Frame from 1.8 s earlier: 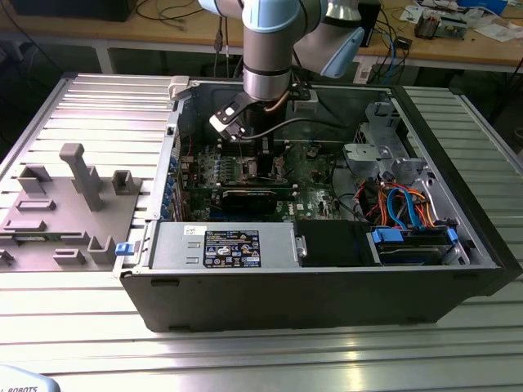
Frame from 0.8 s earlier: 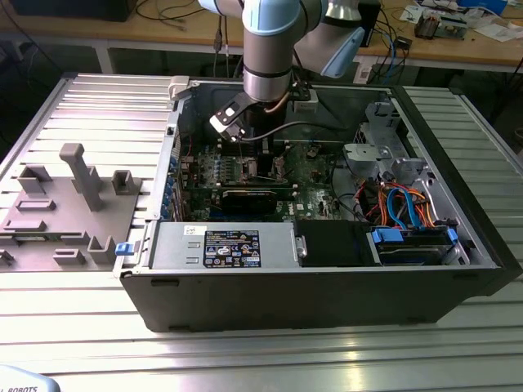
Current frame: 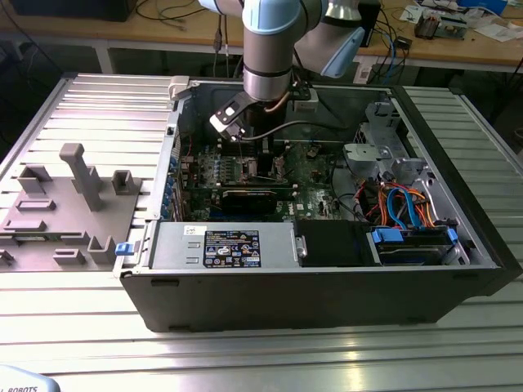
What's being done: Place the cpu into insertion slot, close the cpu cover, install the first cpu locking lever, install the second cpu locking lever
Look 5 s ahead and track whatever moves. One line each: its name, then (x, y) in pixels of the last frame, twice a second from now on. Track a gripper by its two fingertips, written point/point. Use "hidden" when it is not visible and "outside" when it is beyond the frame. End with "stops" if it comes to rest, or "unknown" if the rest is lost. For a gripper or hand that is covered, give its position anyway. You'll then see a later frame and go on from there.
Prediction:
gripper: (262, 177)/(261, 160) (262, 179)/(261, 162) (262, 178)/(261, 160) (263, 175)/(262, 158) (263, 173)/(262, 156) (263, 169)/(263, 157) (264, 156)/(264, 155) (264, 150)/(264, 150) (266, 146)/(266, 145) (268, 143)/(268, 143) (269, 138)/(269, 138)

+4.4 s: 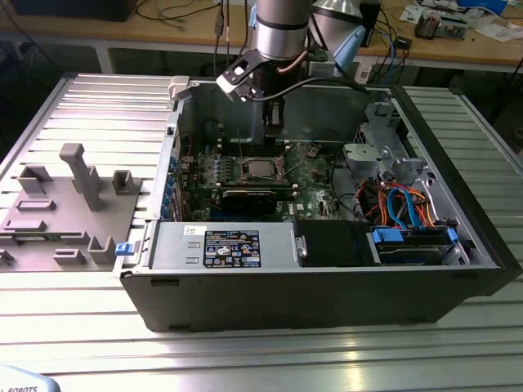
gripper: (268, 145)/(268, 144) (269, 138)/(269, 138) (269, 136)/(269, 136) (269, 136)/(269, 136) (270, 136)/(270, 135) (275, 136)/(275, 136) (277, 136)/(277, 136) (283, 136)/(283, 136) (285, 136)/(285, 136) stops

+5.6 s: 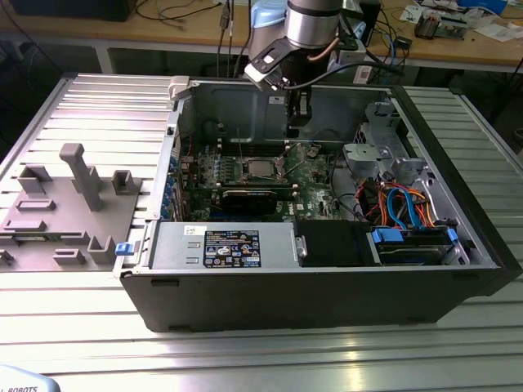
gripper: (291, 136)/(291, 136) (292, 136)/(292, 136) (293, 136)/(293, 136) (295, 136)/(295, 136) (297, 136)/(297, 136) (300, 136)/(300, 136) (302, 137)/(302, 136) (304, 137)/(304, 136) (306, 137)/(306, 136) (313, 137)/(313, 137) (314, 137)/(314, 137)

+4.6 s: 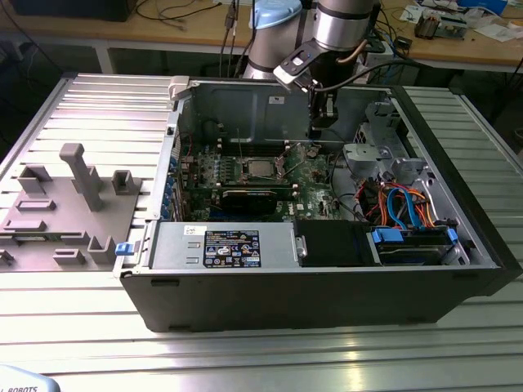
gripper: (313, 137)/(313, 137) (314, 137)/(314, 137) (316, 137)/(316, 137) (318, 137)/(317, 137) (319, 137)/(319, 137) (321, 138)/(321, 137) (322, 138)/(322, 138) (324, 138)/(324, 138) (324, 140)/(324, 139) stops

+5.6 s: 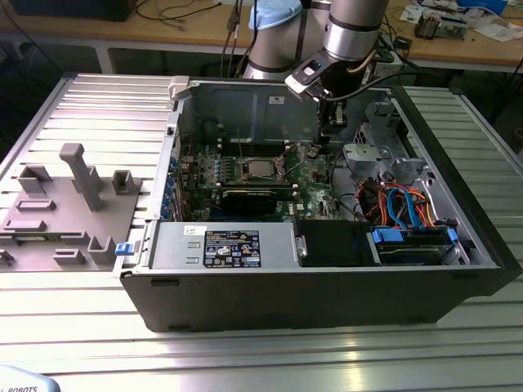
gripper: (322, 143)/(322, 142) (321, 143)/(321, 143) (320, 143)/(320, 143) (318, 144)/(318, 144) (316, 145)/(316, 145) (316, 148)/(316, 147) (315, 148)/(315, 148) (315, 150)/(315, 149) stops

